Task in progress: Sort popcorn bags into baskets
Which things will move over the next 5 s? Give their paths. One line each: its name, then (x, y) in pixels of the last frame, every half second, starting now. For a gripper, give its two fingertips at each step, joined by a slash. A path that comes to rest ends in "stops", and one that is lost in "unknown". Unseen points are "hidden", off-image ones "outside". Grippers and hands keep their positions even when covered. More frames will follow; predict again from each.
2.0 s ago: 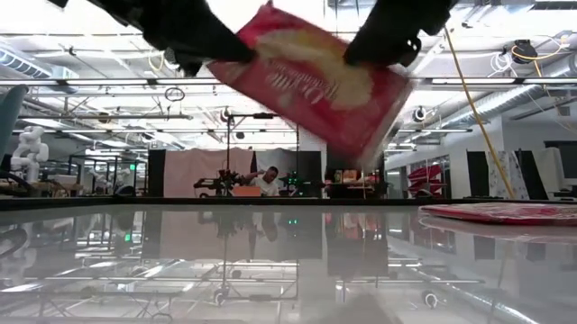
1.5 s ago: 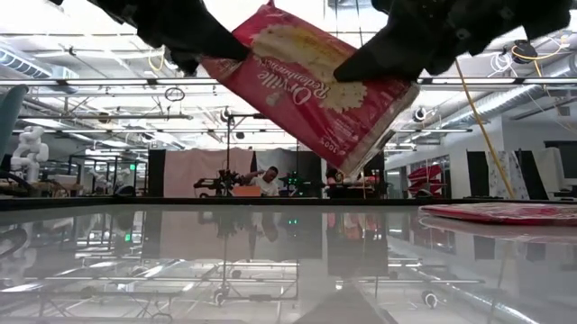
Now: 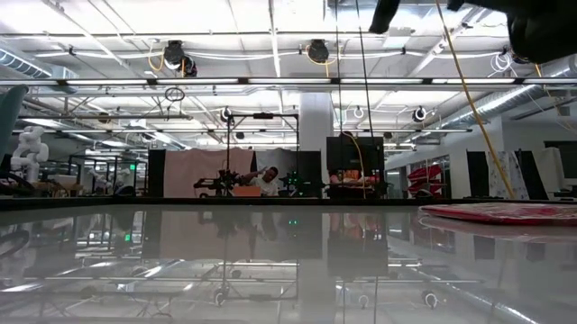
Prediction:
robot's right gripper: outside outside outside (288, 3)/(289, 22) outside/(292, 17) outside/(292, 19) outside/(292, 17) outside/(292, 17) (289, 5)/(289, 26) (286, 11)/(287, 31) (286, 14)/(287, 33)

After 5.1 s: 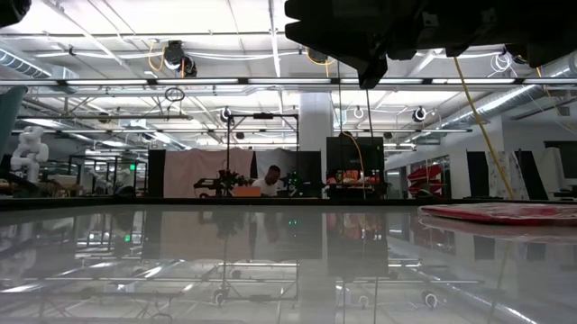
red popcorn bag: (505, 212) (505, 212) (505, 212) (505, 212) (505, 212) (505, 212) (496, 212) (483, 212) (483, 210) (468, 198) (434, 172)
robot's left gripper: outside outside outside outside outside (176, 32)/(175, 30) (175, 29)/(175, 27) (176, 29)/(175, 27) (179, 26)/(179, 24) (185, 22)/(185, 20) (228, 49)/(229, 46)
robot's right gripper: (286, 14)/(287, 33) (286, 13)/(287, 32) (286, 13)/(287, 32) (330, 80)/(336, 90) (451, 147)/(457, 151) (511, 174)/(525, 173) (469, 211)/(492, 214) (431, 199)/(446, 207) (403, 182)/(418, 192) (401, 209)/(407, 212) (359, 152)/(359, 152)

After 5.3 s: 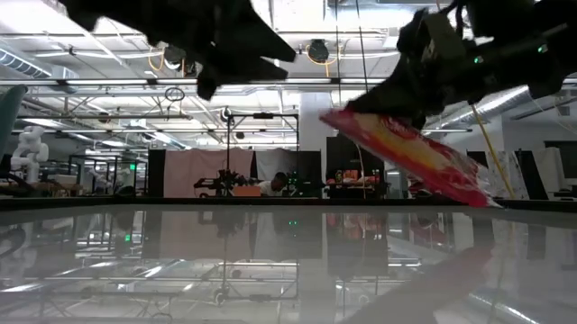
red popcorn bag: (413, 156) (385, 113) (363, 95) hidden hidden hidden hidden hidden hidden hidden (287, 88)
robot's left gripper: (284, 74)/(291, 57) (316, 104)/(333, 70) (327, 69)/(329, 65) (300, 14)/(300, 12) outside outside outside outside outside outside outside
robot's right gripper: (348, 109)/(348, 109) (343, 60)/(343, 61) (328, 30)/(329, 31) (353, 14)/(354, 31) (359, 14)/(358, 40) outside outside outside outside outside (332, 45)/(332, 47)

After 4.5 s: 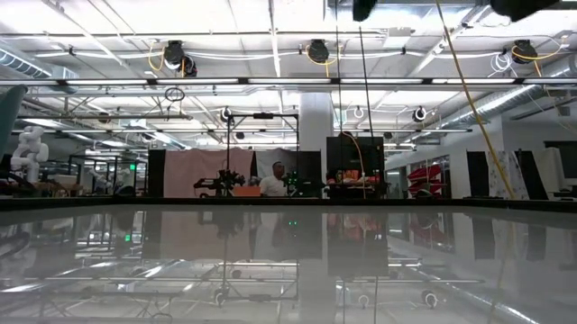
red popcorn bag: hidden (287, 88) (280, 78) (268, 62) (235, 23) hidden hidden hidden hidden hidden hidden
robot's left gripper: outside outside (266, 75)/(269, 37) (274, 54)/(274, 44) outside outside outside outside outside outside outside
robot's right gripper: outside (332, 45)/(332, 47) (350, 82)/(350, 84) (339, 66)/(338, 68) (321, 50)/(319, 61) (347, 75)/(342, 83) (385, 132)/(377, 137) (382, 120)/(374, 126) (389, 107)/(379, 115) (389, 87)/(379, 98) (381, 83)/(374, 95)

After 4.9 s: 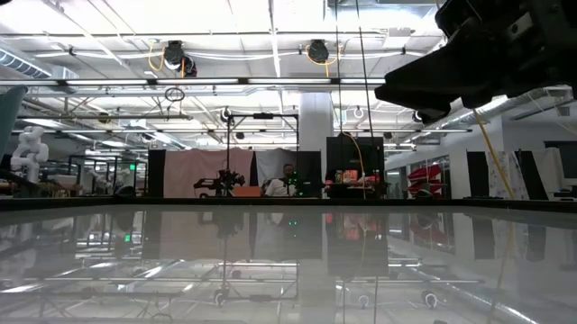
red popcorn bag: hidden hidden hidden hidden hidden hidden hidden (534, 216) (534, 216) (518, 215) (495, 197)
robot's left gripper: outside outside outside outside outside outside outside (210, 2)/(210, 2) (220, 2)/(220, 2) outside outside
robot's right gripper: (383, 81)/(375, 93) (380, 75)/(373, 90) (376, 73)/(371, 89) (501, 104)/(490, 121) outside outside (489, 182)/(489, 186) outside outside (531, 161)/(528, 160) outside/(559, 176)

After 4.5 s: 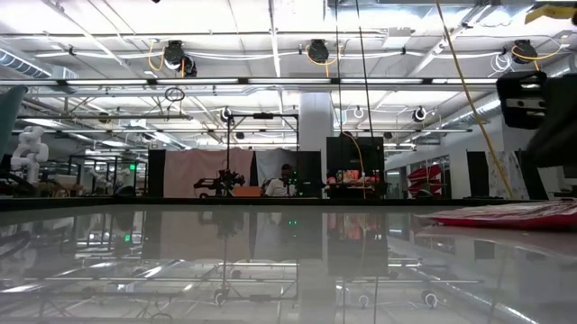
red popcorn bag: (518, 215) (495, 197) (472, 178) (448, 159) (408, 123) (401, 117) (404, 95) (425, 51) (444, 19) (453, 11) (458, 12)
robot's left gripper: outside outside outside (263, 1)/outside (325, 59)/(339, 57) (347, 86)/(350, 86) (341, 47)/(341, 47) outside outside outside outside
robot's right gripper: (531, 161)/(528, 160) outside/(559, 176) (529, 223)/(518, 216) (412, 105)/(412, 105) (366, 26)/(366, 26) (359, 4)/(359, 4) outside outside (400, 18)/(374, 57) outside outside

